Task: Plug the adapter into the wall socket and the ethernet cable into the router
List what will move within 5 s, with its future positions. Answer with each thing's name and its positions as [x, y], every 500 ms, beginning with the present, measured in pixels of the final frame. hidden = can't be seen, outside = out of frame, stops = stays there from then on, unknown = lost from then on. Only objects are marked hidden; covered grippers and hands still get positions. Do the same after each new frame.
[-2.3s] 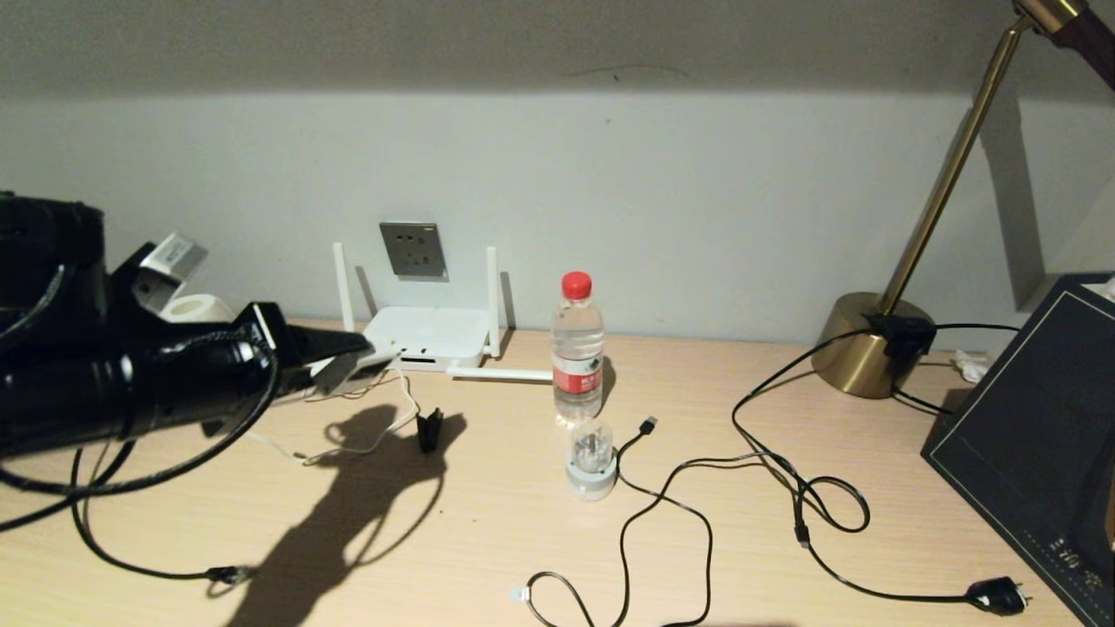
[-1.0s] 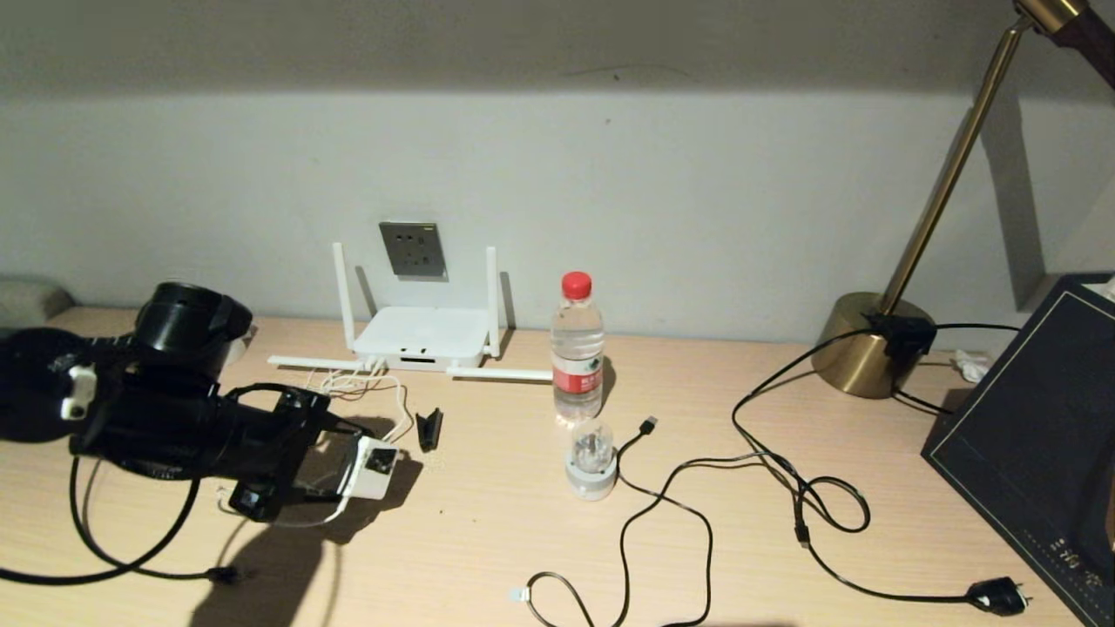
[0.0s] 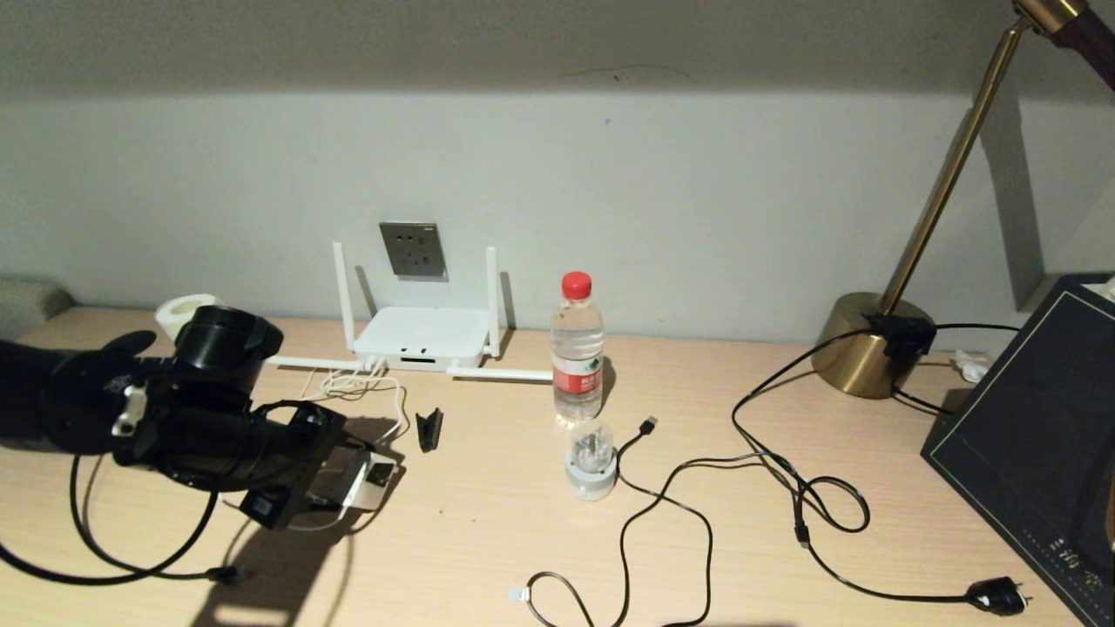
robot's left gripper: [337, 483] [337, 481] [337, 482] [339, 476] [342, 461] [316, 436] [343, 385] [382, 420] [377, 440] [367, 461] [360, 483]

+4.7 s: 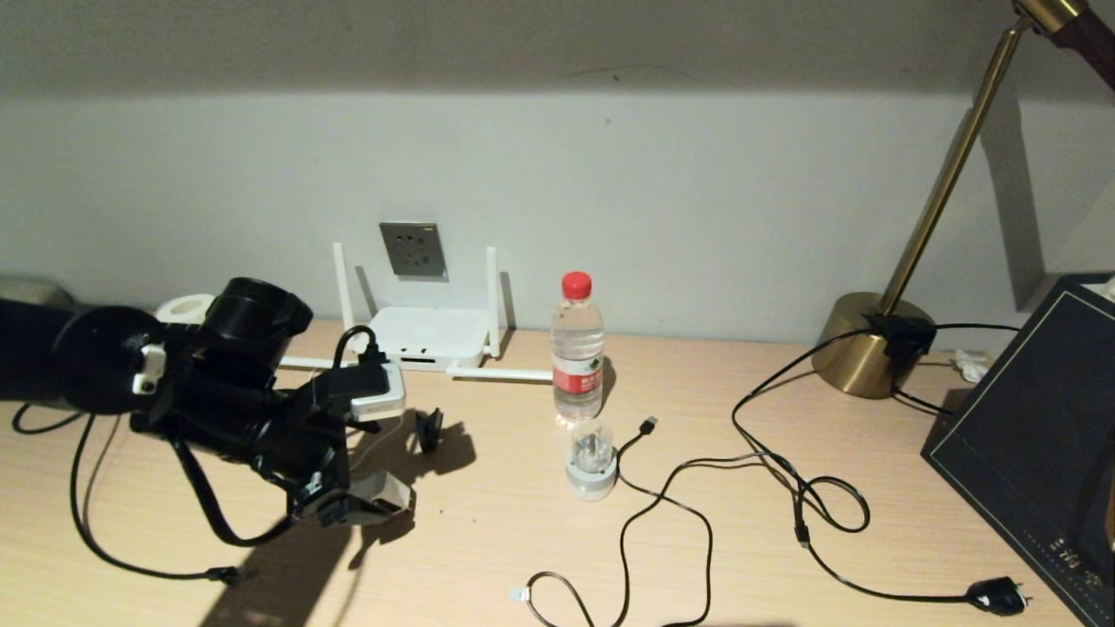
white power adapter: [376, 496] [377, 497] [378, 498] [379, 497] [379, 494] [387, 461] [372, 366] [359, 311] [367, 292] [381, 283] [395, 273]
robot's left gripper: [363, 473] [359, 489] [358, 496] [365, 494] [364, 502] [384, 466] [356, 376] [352, 307] [372, 295] [386, 286] [398, 279]

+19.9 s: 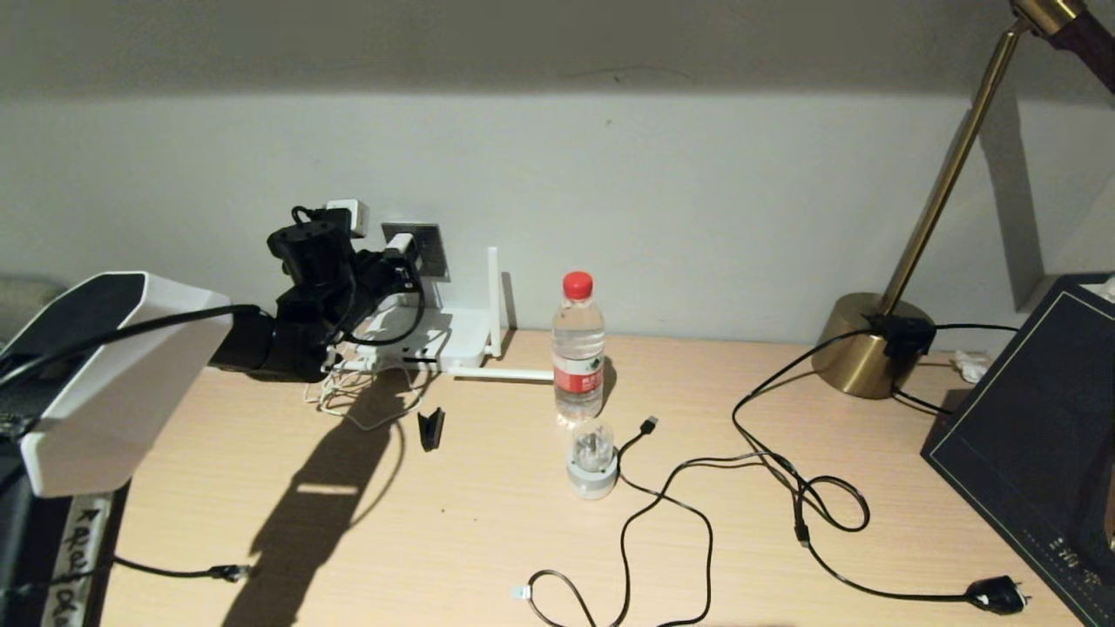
robot's left gripper: [402, 262] [404, 261] [404, 260] [405, 263] [404, 259] [400, 267] [379, 231] [353, 321] [348, 438] [291, 399] [240, 452]

